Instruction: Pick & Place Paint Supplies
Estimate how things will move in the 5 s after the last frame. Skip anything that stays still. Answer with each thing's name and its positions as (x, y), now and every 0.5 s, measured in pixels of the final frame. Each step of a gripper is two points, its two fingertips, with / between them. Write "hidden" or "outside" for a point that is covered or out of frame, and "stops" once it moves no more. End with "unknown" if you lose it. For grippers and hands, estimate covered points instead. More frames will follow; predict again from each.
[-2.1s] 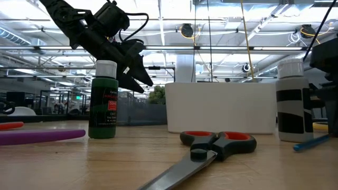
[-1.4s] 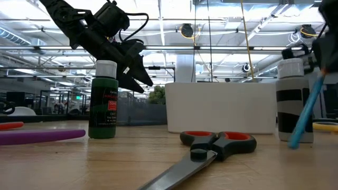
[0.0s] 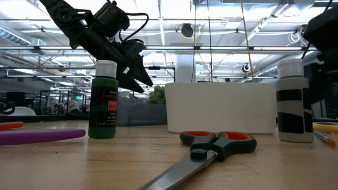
thin blue paintbrush: (320, 136) (322, 137) (319, 138) hidden hidden hidden hidden (202, 26) (202, 28) (201, 29) (201, 30)
robot's left gripper: (144, 91)/(153, 84) (144, 91)/(152, 84) (144, 91)/(152, 84) (144, 91)/(152, 84) (145, 90)/(153, 83) (168, 48)/(172, 35) (171, 1)/outside (177, 8)/outside (179, 6)/outside outside outside
robot's right gripper: (332, 95)/(302, 100) outside/(318, 140) outside outside outside outside outside outside outside outside (181, 1)/(181, 1)

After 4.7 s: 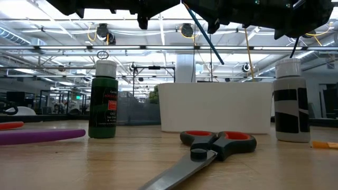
thin blue paintbrush: (201, 30) (198, 30) (185, 28) (155, 55) (125, 81) (125, 87) (124, 89) (123, 90) hidden hidden hidden
robot's left gripper: outside outside outside (147, 8)/(147, 8) (123, 55)/(123, 55) (124, 61)/(124, 61) (123, 64)/(124, 64) (121, 67)/(125, 61) (127, 52)/(131, 39) (114, 72)/(122, 65) (105, 89)/(115, 87)
robot's right gripper: outside (181, 2)/(181, 2) (188, 1)/(188, 8) (196, 1)/(195, 11) (196, 2)/(195, 11) (196, 2)/(195, 12) (196, 2)/(195, 12) (196, 2)/(195, 12) (196, 2)/(195, 12) (196, 3)/(195, 12) (195, 6)/(194, 15)

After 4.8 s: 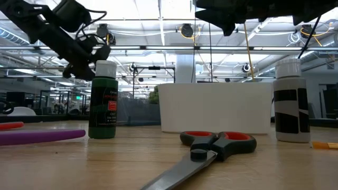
robot's left gripper: (103, 82)/(114, 78) (105, 92)/(116, 91) (116, 96)/(126, 93) (128, 87)/(137, 80) (117, 95)/(128, 89) (124, 93)/(133, 86) (127, 71)/(133, 62) stops
robot's right gripper: (195, 4)/(195, 13) (195, 6)/(194, 15) (195, 7)/(194, 16) (195, 7)/(194, 16) (195, 7)/(194, 16) (195, 8)/(194, 16) outside outside/(299, 21) outside/(312, 108) outside/(331, 154) outside

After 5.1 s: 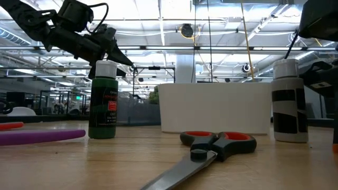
blue paintbrush with orange bristles: (336, 148) hidden hidden hidden (223, 24) (226, 23) (233, 12) (237, 8) (224, 12) (211, 16) (195, 28)
robot's left gripper: (126, 73)/(132, 64) (126, 73)/(132, 64) (127, 73)/(133, 63) (128, 72)/(134, 60) (130, 68)/(134, 58) (135, 42)/(138, 29) (147, 4)/outside (168, 8)/outside (195, 15)/(194, 2) (204, 8)/outside (204, 5)/(204, 4)
robot's right gripper: outside (300, 81)/(300, 81) outside outside outside outside outside outside outside stops

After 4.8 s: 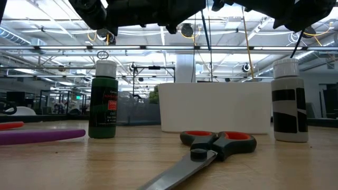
blue paintbrush with orange bristles: (204, 19) (181, 42) (159, 65) (136, 89) (131, 98) hidden hidden hidden hidden hidden hidden
gray paint bottle with black tape: (289, 101) (289, 101) (289, 101) (289, 101) (289, 101) (289, 101) (289, 101) (289, 101) (289, 101) (289, 101) (294, 86)
robot's left gripper: (204, 2)/(203, 0) (181, 19)/(181, 19) (141, 68)/(142, 67) (139, 90)/(140, 89) (135, 95)/(139, 91) (133, 97)/(139, 91) (133, 96)/(140, 90) (133, 96)/(140, 90) (135, 95)/(141, 89) stops
robot's right gripper: outside outside outside/(196, 3) outside/(195, 3) outside/(195, 4) outside/(195, 6) (210, 16)/(207, 18) (288, 23)/(263, 36) (331, 101)/(299, 103) (309, 143)/(278, 137) (294, 130)/(282, 128)

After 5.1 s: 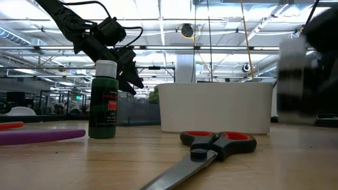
gray paint bottle with black tape: (295, 82) (265, 19) (213, 43) (201, 47) (202, 50) (203, 50) (205, 46) (204, 33) (200, 42) (196, 48) (196, 48)
robot's left gripper: (136, 94)/(143, 87) (141, 89)/(148, 81) (168, 48)/(171, 35) (182, 30)/(186, 15) (206, 46)/(211, 32) (204, 47)/(209, 33) (199, 45)/(201, 33) (211, 39)/(214, 29) (201, 52)/(202, 49) stops
robot's right gripper: (295, 114)/(284, 114) outside/(240, 4) (205, 51)/(205, 55) (193, 59)/(194, 63) (194, 62)/(194, 66) (195, 66)/(196, 70) (197, 53)/(197, 57) (196, 43)/(195, 47) (209, 54)/(205, 60) outside/(206, 2) (202, 25)/(199, 31)

